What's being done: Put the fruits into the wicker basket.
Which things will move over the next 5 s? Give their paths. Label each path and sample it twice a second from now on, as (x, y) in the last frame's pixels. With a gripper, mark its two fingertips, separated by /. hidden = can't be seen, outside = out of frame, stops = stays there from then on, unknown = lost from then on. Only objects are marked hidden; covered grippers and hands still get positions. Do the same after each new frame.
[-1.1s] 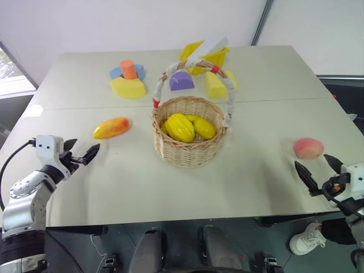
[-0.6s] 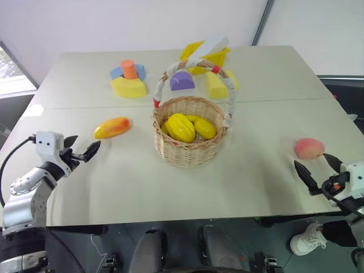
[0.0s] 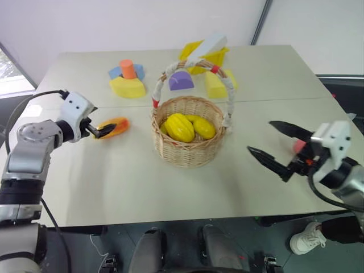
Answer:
orange-yellow mango: (112, 128) (112, 128) (114, 126) (143, 127) (202, 138) (201, 140) (201, 140) (201, 140) (201, 140) (201, 140) (204, 139)
pink peach: (309, 148) (309, 148) (309, 148) (309, 148) (309, 148) hidden (311, 148) (272, 125) (196, 117) (188, 136) (190, 134)
left gripper: (98, 108)/(117, 124) (107, 116)/(119, 133) (112, 116)/(125, 130) (139, 109)/(154, 125) (197, 101)/(212, 123) (206, 116)/(218, 143) (217, 128)/(227, 159) (173, 112)/(184, 136) (153, 111)/(167, 133) (159, 110)/(173, 132) (165, 110)/(179, 131)
right gripper: (247, 147)/(269, 122) (203, 154)/(217, 120) (200, 154)/(215, 121) (216, 147)/(235, 118) (237, 136)/(259, 115) (272, 139)/(295, 128) (295, 144)/(315, 140) (259, 131)/(281, 115) (187, 122)/(206, 102) (196, 128)/(214, 103) (221, 110)/(238, 102)

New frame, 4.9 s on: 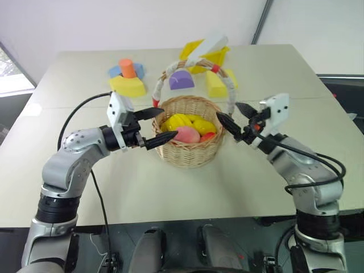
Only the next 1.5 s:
orange-yellow mango: (201, 140) (216, 131) hidden hidden
pink peach: (187, 136) (201, 126) (286, 110) (288, 110)
wicker basket: (191, 121) (210, 109) (296, 100) (297, 101)
left gripper: (164, 110)/(178, 132) (166, 106)/(183, 126) (183, 107)/(201, 125) (148, 115)/(166, 129)
right gripper: (216, 112)/(235, 103) (239, 101)/(247, 100) (328, 103)/(334, 102) (326, 118)/(354, 116)

